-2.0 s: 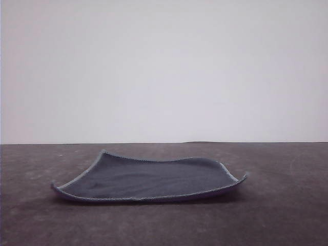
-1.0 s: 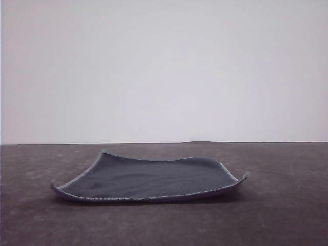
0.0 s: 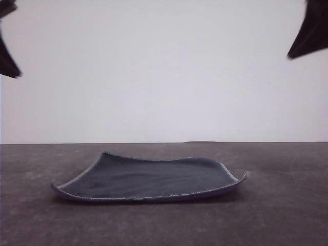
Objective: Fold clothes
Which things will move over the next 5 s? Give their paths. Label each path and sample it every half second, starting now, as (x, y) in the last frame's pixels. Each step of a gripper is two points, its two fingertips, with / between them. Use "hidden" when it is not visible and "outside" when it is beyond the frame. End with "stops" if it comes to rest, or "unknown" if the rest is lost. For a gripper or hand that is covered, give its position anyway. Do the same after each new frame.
purple and grey cloth: (150, 179) (150, 179) (150, 179) (150, 179) (150, 179) (150, 179) (151, 177) (152, 175) (153, 173) (152, 174) (152, 176)
robot's left gripper: (32, 83)/(32, 83) (28, 97)/(46, 83) (40, 103)/(57, 89) (80, 145)/(95, 130) (97, 156)/(111, 142) (104, 158)/(118, 145) (111, 151)/(111, 151) (109, 153)/(109, 153) (98, 149)/(98, 149) (84, 148)/(84, 148) (76, 150)/(81, 144)
robot's right gripper: (279, 82)/(279, 82) (267, 91)/(290, 106) (254, 91)/(275, 106) (221, 132)/(238, 149) (198, 146)/(214, 163) (197, 149)/(210, 163) (205, 158)/(205, 158) (207, 145)/(207, 146) (214, 149)/(214, 150) (220, 150)/(223, 157) (216, 145)/(224, 162)

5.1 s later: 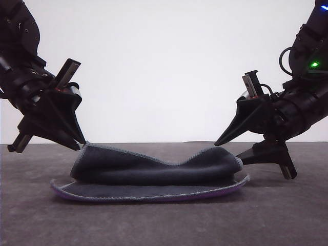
purple and grey cloth: (152, 176) (155, 176) (152, 183) (152, 183) (152, 183) (152, 183) (152, 183) (149, 182) (142, 180) (124, 174) (112, 170)
robot's left gripper: (79, 150)/(83, 145) (65, 145)/(70, 137) (70, 127)/(75, 120) (63, 107)/(67, 102) (19, 49)/(25, 47) outside outside outside outside outside outside
robot's right gripper: (216, 145)/(224, 162) (218, 143)/(228, 163) (213, 123)/(224, 150) (233, 57)/(245, 80) (291, 43)/(311, 57) (260, 131)/(280, 152) (230, 164)/(250, 188) (223, 176)/(225, 179) (200, 153)/(200, 153) (141, 123)/(141, 123) (91, 142)/(91, 142)

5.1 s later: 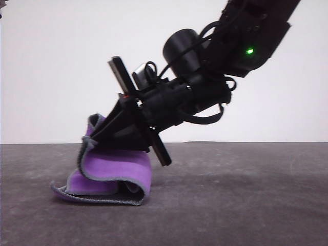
robot's left gripper: outside outside outside outside/(4, 88) outside/(1, 85) outside outside outside outside outside outside
robot's right gripper: (82, 144)/(82, 145) (69, 133)/(83, 156) (60, 54)/(70, 85) (174, 60)/(192, 71) (278, 26)/(300, 28) (306, 58)/(316, 59) (308, 57)/(309, 57) stops

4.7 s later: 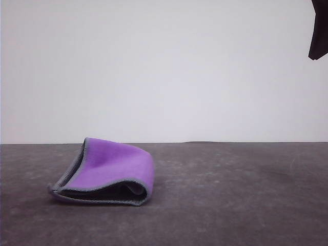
robot's right gripper: (308, 57)/(309, 57) (308, 57)/(309, 57) (308, 57)/(309, 57) outside outside outside stops

